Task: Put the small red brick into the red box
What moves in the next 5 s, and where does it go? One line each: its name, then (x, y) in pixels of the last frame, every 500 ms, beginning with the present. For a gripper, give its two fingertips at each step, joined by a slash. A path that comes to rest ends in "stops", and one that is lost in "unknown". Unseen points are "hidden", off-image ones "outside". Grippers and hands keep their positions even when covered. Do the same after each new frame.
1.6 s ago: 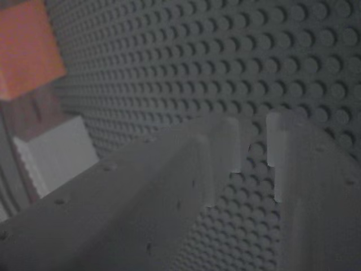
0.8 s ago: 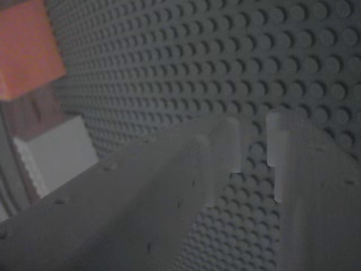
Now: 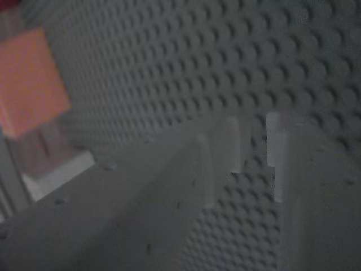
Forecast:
small red brick: hidden hidden (258, 31) (253, 82) (235, 101) (213, 102) (208, 116) (202, 129) (201, 129) (203, 118) (207, 117)
white robot gripper: (248, 141)/(270, 139) (217, 138)/(270, 139) (185, 136)/(270, 139) (144, 134)/(270, 139) (129, 134)/(270, 139) (130, 134)/(270, 139) (136, 134)/(270, 139) (141, 134)/(270, 139) (139, 134)/(270, 139) (132, 134)/(270, 139) (131, 134)/(270, 139)

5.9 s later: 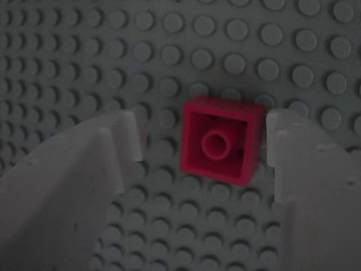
white robot gripper: (145, 134)/(270, 139) (170, 136)/(270, 139) (191, 137)/(270, 139) (191, 137)/(270, 139) (181, 136)/(270, 139) (169, 135)/(270, 139) (166, 135)/(270, 139) (200, 138)/(270, 139) (234, 140)/(270, 139) (248, 141)/(270, 139) (248, 141)/(270, 139)

